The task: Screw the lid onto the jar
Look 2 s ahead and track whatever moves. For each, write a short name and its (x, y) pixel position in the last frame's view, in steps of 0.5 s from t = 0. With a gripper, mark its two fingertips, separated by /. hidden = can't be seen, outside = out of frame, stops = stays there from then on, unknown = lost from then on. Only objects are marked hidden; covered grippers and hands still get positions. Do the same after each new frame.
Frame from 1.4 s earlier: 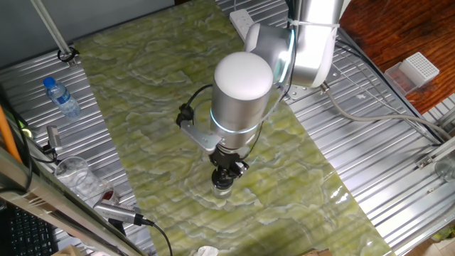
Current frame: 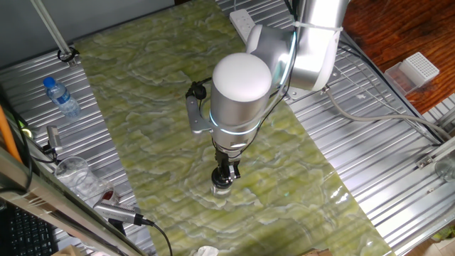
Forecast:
gripper: (225, 177)/(223, 170) (226, 178)/(223, 169) (231, 184)/(222, 160) (238, 182)/(219, 155) (241, 175)/(219, 157)

